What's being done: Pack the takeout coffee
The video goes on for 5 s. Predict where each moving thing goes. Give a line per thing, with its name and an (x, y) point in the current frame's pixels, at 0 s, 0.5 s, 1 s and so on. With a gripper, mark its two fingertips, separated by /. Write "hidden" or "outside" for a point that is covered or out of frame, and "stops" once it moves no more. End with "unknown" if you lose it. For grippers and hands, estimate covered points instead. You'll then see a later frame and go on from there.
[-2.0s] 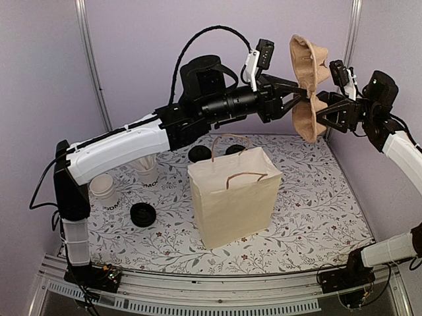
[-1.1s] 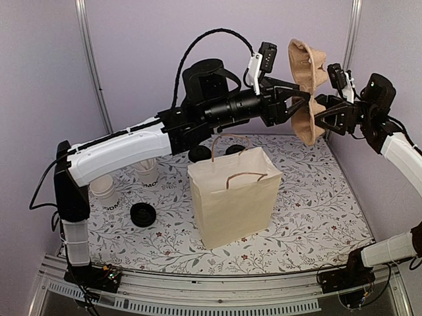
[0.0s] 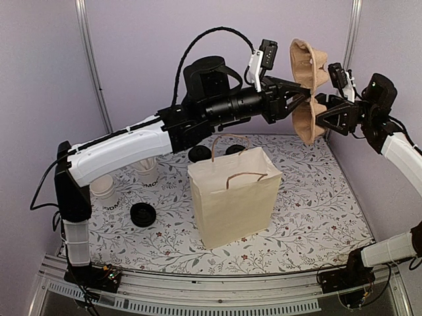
brown pulp cup carrier: (308, 91) (270, 65) (234, 122) (226, 136) (232, 143) (232, 156) (224, 170) (218, 181) (212, 186) hidden hidden
cream paper bag with handles: (234, 197) (234, 197) (234, 197) (234, 197) (234, 197) (231, 199) (224, 201) (216, 202) (209, 205) stops
robot's left gripper: (301, 88)/(308, 93) (260, 61)/(268, 66) (227, 114)/(232, 120) (217, 133)/(222, 140) (227, 137)/(232, 143) (229, 152)/(234, 159) (220, 170)/(224, 176) (216, 186)/(220, 192) (207, 193)/(212, 198) (204, 203)/(210, 208) (205, 216)/(211, 221)
robot's right gripper: (316, 118)/(300, 109) (321, 117)/(308, 109) (281, 136)/(276, 124) (278, 170)/(270, 150) (271, 198)/(260, 178) (270, 204)/(258, 183) (282, 190)/(269, 167) (279, 183)/(269, 164) (266, 185)/(258, 169) (266, 192)/(258, 177) (266, 193)/(258, 178)

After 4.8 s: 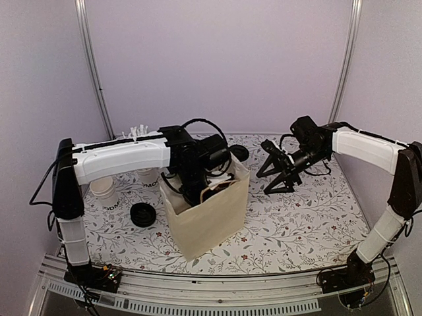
cream paper bag with handles: (206, 205) (207, 204) (208, 204) (210, 203) (210, 202) (213, 201) (219, 198) (225, 193) (231, 184) (232, 182) (231, 187)
robot's left gripper: (205, 213)/(211, 218) (206, 219)/(211, 224) (207, 211)/(218, 220) (221, 191)/(232, 199) (223, 161)/(234, 168) (181, 132)/(194, 140) (195, 153)/(205, 162) (218, 120)/(218, 120) (228, 101)/(228, 101) (228, 102)/(228, 102) (230, 113)/(230, 113)
robot's right gripper: (265, 192)/(258, 176) (265, 194)/(258, 178) (266, 194)/(259, 179) (273, 192)/(265, 175) (268, 187)/(257, 166) (258, 188)/(245, 166) (244, 177)/(242, 173) (242, 138)/(242, 137) (243, 115)/(243, 115) (241, 119)/(241, 119) (240, 125)/(240, 125)

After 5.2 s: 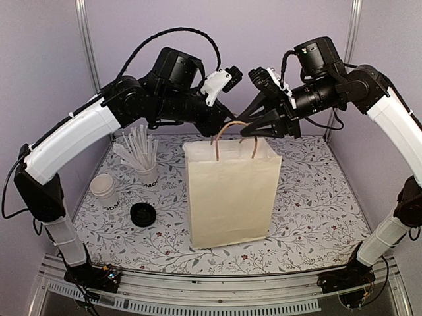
cream paper bag with handles: (231, 192) (222, 208) (222, 208) (222, 208) (222, 208) (228, 201) (230, 192) (225, 186) (222, 187) (222, 191) (222, 191)
robot's left gripper: (225, 113)/(234, 121) (198, 95)/(221, 114) (201, 133)/(216, 153) (207, 133)/(220, 154) (208, 138)/(219, 160) (226, 125)/(226, 125) (227, 103)/(227, 103) (225, 103)/(225, 104) (205, 93)/(227, 115) (178, 119)/(194, 133) (192, 144)/(202, 154)
robot's right gripper: (241, 134)/(237, 123) (254, 140)/(245, 110) (261, 196)/(242, 169) (240, 194)/(235, 186) (235, 183)/(234, 182) (232, 153)/(232, 153) (231, 136)/(231, 136) (229, 140)/(229, 140) (242, 157)/(230, 123) (289, 154)/(289, 129) (293, 166)/(297, 147)

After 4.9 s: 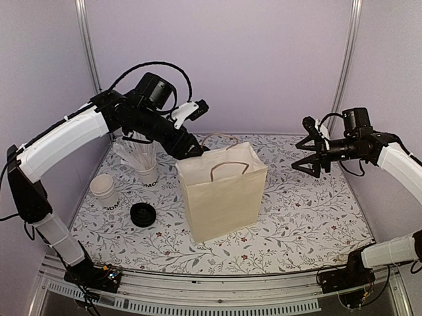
brown pulp cup carrier: hidden hidden (232, 215) hidden hidden hidden hidden (188, 213) (192, 215) (201, 215) hidden
cream paper bag with handles: (222, 191) (226, 192) (241, 208) (253, 231) (251, 242) (225, 217) (197, 195) (188, 199) (190, 200) (201, 200) (217, 194)
white coffee cup with black lid: hidden (237, 160) (237, 160) (237, 160) (237, 160) (237, 160) (237, 160) (237, 160) (236, 160) (258, 167) (280, 184)
robot's left gripper: (191, 143)/(201, 153) (205, 155)/(205, 155) (227, 187)/(227, 187) (248, 225)/(248, 226) (256, 244)/(256, 244) (206, 190)/(206, 190) (170, 167)/(171, 167) (162, 172)/(162, 172) (165, 173)/(165, 173) (171, 171)/(171, 171) (192, 163)/(192, 163)
robot's right gripper: (293, 166)/(297, 147) (296, 168)/(302, 150) (297, 167)/(303, 148) (297, 169)/(302, 150) (297, 169)/(302, 150) (282, 151)/(286, 135) (243, 141)/(253, 129) (233, 159)/(244, 146) (234, 156)/(242, 147) (245, 161)/(253, 152) (279, 179)/(287, 167)

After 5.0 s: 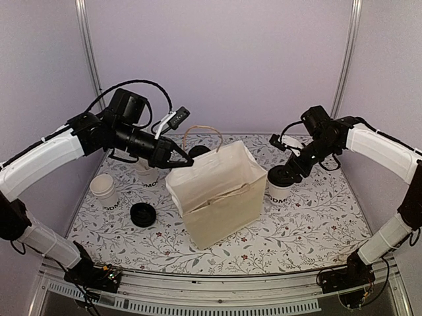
cream paper bag with handles: (217, 194) (221, 196) (225, 199) stops
white coffee cup with black lid: (280, 184) (283, 196) (286, 208) (285, 208) (285, 208) (285, 208) (285, 208) (280, 167) (272, 117) (265, 132) (256, 155)
robot's left gripper: (192, 163)/(192, 163) (203, 163)/(204, 163) (199, 154)/(204, 156) (190, 148)/(195, 152) (183, 153)/(189, 157) (182, 158)/(188, 162) (182, 159)/(188, 164) (181, 157)/(187, 162) (181, 154)/(186, 158) (193, 162)/(198, 165) (204, 163)/(208, 165)
robot's right gripper: (279, 179)/(287, 167) (286, 197)/(291, 183) (289, 202)/(293, 185) (294, 200)/(293, 175) (289, 206)/(287, 182) (289, 208)/(286, 188) (287, 209)/(285, 191) (286, 189)/(285, 170) (281, 117)/(286, 95) (286, 141)/(282, 113) (272, 158)/(266, 131)

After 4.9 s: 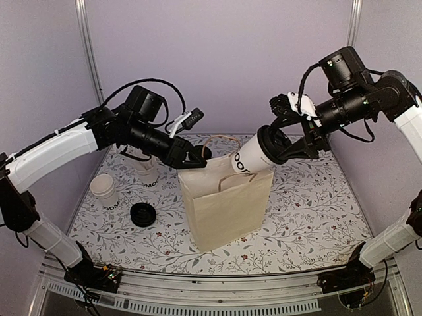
brown pulp cup carrier: hidden hidden (230, 218) (234, 220) (236, 221) (237, 222) (239, 221) stops
cream paper bag with handles: (225, 199) (226, 199) (232, 208) (235, 214) (238, 218) (241, 220) (243, 222) (246, 223) (249, 225) (248, 221) (247, 217)
white coffee cup with black lid: (260, 152) (238, 167) (239, 194) (249, 209) (254, 212) (256, 211) (257, 211) (258, 210) (260, 210) (258, 211) (257, 212)
robot's left gripper: (201, 163)/(206, 165) (207, 162)/(211, 164) (203, 152)/(209, 156) (189, 160)/(199, 165) (206, 176)/(215, 179) (215, 184)/(223, 186) (221, 189)/(228, 191) (226, 194)/(232, 196) (229, 199)/(234, 200) stops
robot's right gripper: (278, 156)/(272, 129) (251, 169)/(246, 144) (242, 193)/(235, 168) (260, 208)/(252, 182) (268, 219)/(258, 194) (268, 223)/(258, 198) (276, 226)/(266, 203) (275, 224)/(266, 201) (270, 223)/(261, 200) (268, 226)/(260, 204) (262, 224)/(255, 202)

